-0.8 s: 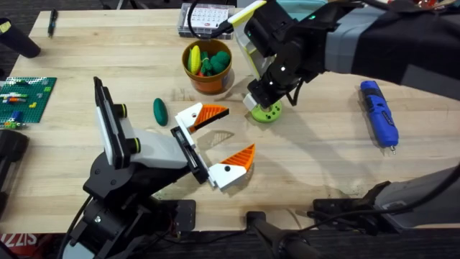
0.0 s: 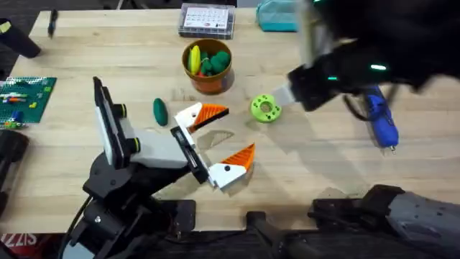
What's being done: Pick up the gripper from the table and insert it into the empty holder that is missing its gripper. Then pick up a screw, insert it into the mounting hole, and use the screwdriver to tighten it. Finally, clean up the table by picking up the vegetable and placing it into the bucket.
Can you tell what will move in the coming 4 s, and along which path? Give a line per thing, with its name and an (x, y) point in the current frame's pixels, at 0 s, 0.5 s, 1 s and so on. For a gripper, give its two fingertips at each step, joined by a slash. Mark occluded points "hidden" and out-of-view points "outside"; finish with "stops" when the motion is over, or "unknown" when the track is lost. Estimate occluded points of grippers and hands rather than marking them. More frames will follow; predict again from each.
right gripper: (280, 101)/(282, 96) (297, 107)/(299, 100) (295, 116)/(297, 109) (273, 123)/(275, 117) (267, 121)/(269, 115) (266, 119)/(268, 113) stops

